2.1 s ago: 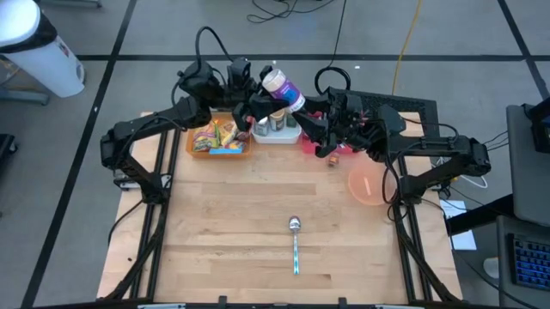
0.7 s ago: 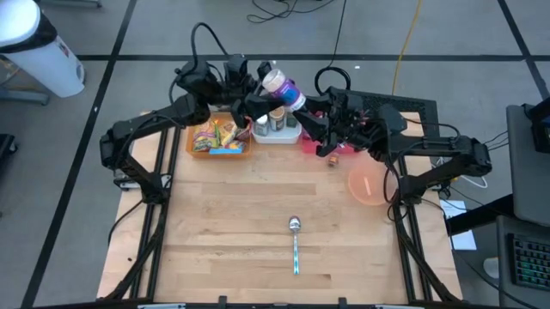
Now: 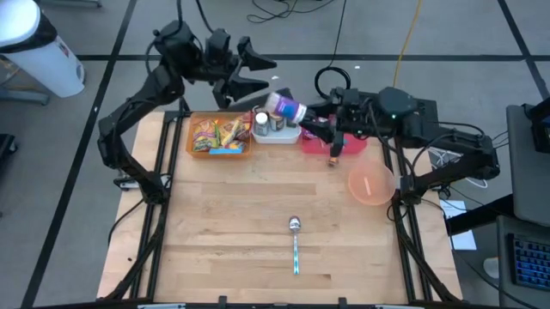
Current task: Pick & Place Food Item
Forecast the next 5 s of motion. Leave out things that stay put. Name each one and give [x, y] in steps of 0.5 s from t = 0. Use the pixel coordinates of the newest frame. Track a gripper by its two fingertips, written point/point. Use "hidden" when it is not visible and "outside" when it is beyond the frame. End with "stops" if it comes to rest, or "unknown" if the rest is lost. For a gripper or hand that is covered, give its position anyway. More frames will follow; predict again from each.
white bottle with purple label: [286, 108] [283, 132] [280, 144] [278, 151] [278, 151] [277, 150] [277, 149] [280, 148] [280, 137] [278, 128] [278, 121]
robot's left gripper: [276, 65]/[268, 83] [271, 91]/[265, 108] [267, 121]/[263, 137] [278, 151]/[276, 165] [284, 145]/[283, 160] [283, 146]/[283, 160] [284, 142]/[283, 156] [284, 134]/[283, 149] [261, 88]/[262, 104] [237, 69]/[240, 83] [234, 78]/[237, 92]
robot's right gripper: [300, 121]/[302, 109] [300, 139]/[301, 128] [291, 154]/[291, 143] [295, 157]/[294, 145] [292, 155]/[291, 143] [288, 153]/[287, 141] [288, 153]/[288, 142] [293, 150]/[292, 139] [294, 138]/[295, 127] [284, 126]/[286, 117] [286, 124]/[288, 115]

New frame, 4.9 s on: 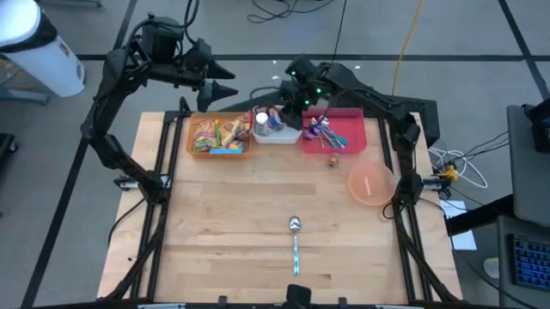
robot's left gripper: [234, 77]/[237, 91] [235, 81]/[237, 96] [235, 81]/[237, 96] [240, 94]/[241, 106] [243, 94]/[244, 106] [244, 93]/[245, 105] [244, 93]/[245, 105] [244, 93]/[245, 105] [247, 80]/[249, 92] [219, 79]/[219, 93] [205, 103]/[204, 115]
robot's right gripper: [282, 120]/[284, 111] [293, 122]/[295, 113] [295, 125]/[297, 116] [295, 129]/[297, 120] [296, 132]/[298, 123] [294, 132]/[297, 123] [294, 134]/[297, 124] [293, 134]/[297, 122] [293, 126]/[298, 113] [259, 115]/[265, 100] [249, 140]/[254, 126]

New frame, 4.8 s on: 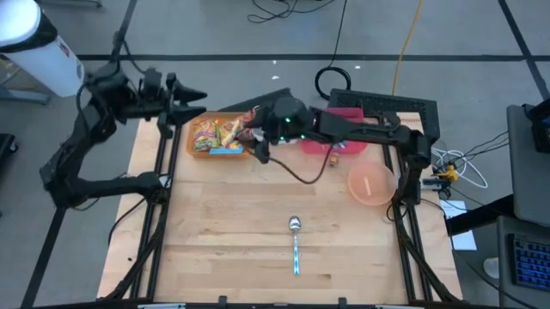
robot's left gripper: [208, 94]/[207, 107] [213, 117]/[213, 126] [217, 121]/[217, 129] [217, 121]/[217, 129] [217, 121]/[216, 129] [217, 121]/[216, 129] [216, 119]/[216, 127] [223, 115]/[219, 122] [239, 159]/[235, 168] [238, 182]/[237, 192] [256, 200]/[255, 210]
robot's right gripper: [241, 140]/[246, 125] [277, 140]/[282, 127] [306, 147]/[309, 135] [311, 160]/[310, 145] [310, 176]/[309, 160] [316, 188]/[316, 173] [306, 187]/[307, 173] [302, 187]/[303, 173] [291, 214]/[292, 202] [297, 237]/[300, 227] [297, 232]/[302, 226]

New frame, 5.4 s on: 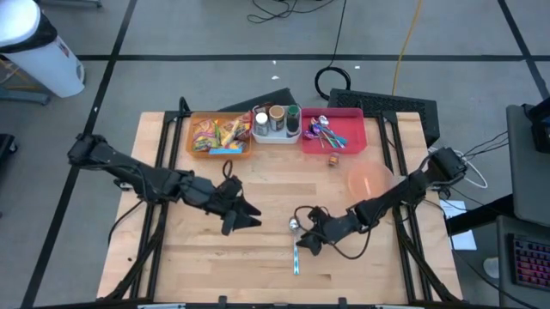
metal spoon with blue handle: [295, 243] [295, 243] [293, 240] [286, 242] [285, 241] [286, 211] [289, 191] [290, 182] [289, 186] stops
robot's left gripper: [262, 215]/[262, 224] [262, 215]/[262, 224] [262, 212]/[263, 222] [262, 211]/[263, 220] [262, 211]/[263, 220] [263, 209]/[264, 218] [268, 193]/[270, 202] [272, 168]/[275, 176] [286, 164]/[286, 171] [286, 162]/[286, 166] [286, 165]/[286, 165]
robot's right gripper: [297, 244]/[301, 238] [295, 243]/[301, 238] [291, 232]/[297, 228] [282, 238]/[287, 233] [284, 233]/[284, 233] [278, 206]/[278, 206] [285, 169]/[285, 169] [283, 174]/[283, 174] [283, 179]/[283, 179] stops

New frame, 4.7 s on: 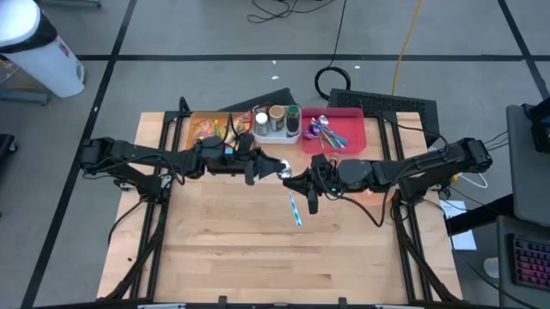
metal spoon with blue handle: [290, 191] [288, 188] [286, 187] [281, 187] [276, 188] [277, 191] [281, 196] [283, 197] [280, 190] [277, 169] [285, 140]
robot's left gripper: [286, 164]/[286, 166] [286, 166]/[286, 167] [284, 171]/[284, 171] [275, 172]/[274, 172] [267, 171]/[266, 171] [266, 172]/[265, 173] [275, 175]/[274, 175] [281, 171]/[279, 172] [280, 149]/[269, 151] [237, 97]/[228, 103] [209, 97]/[200, 102]
robot's right gripper: [283, 182]/[283, 182] [284, 184]/[284, 183] [282, 190]/[282, 185] [286, 197]/[282, 187] [284, 204]/[275, 197] [285, 207]/[275, 202] [281, 209]/[279, 208] [282, 210]/[280, 209] [279, 204]/[278, 203] [274, 186]/[273, 186] [280, 133]/[279, 133]

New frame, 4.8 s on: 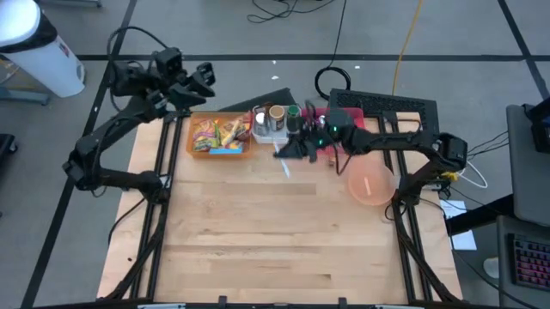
metal spoon with blue handle: [277, 149] [298, 127] [320, 106] [330, 100] [325, 117] [322, 129] [323, 133] [325, 136] stops
robot's left gripper: [215, 94]/[207, 100] [209, 99]/[200, 104] [216, 86]/[208, 92] [237, 75]/[232, 78] [238, 75]/[233, 78] [240, 79]/[236, 82] [241, 81]/[237, 84] [241, 81]/[237, 84] [241, 82]/[237, 85] [238, 110]/[231, 113] [205, 130]/[196, 136]
robot's right gripper: [274, 157]/[273, 157] [293, 115]/[293, 115] [322, 105]/[323, 104] [332, 107]/[333, 106] [332, 128]/[332, 127] [331, 135]/[332, 134] [331, 138]/[331, 137] [330, 140]/[333, 134] [319, 125]/[326, 117] [295, 128]/[300, 122] [284, 135]/[287, 132]

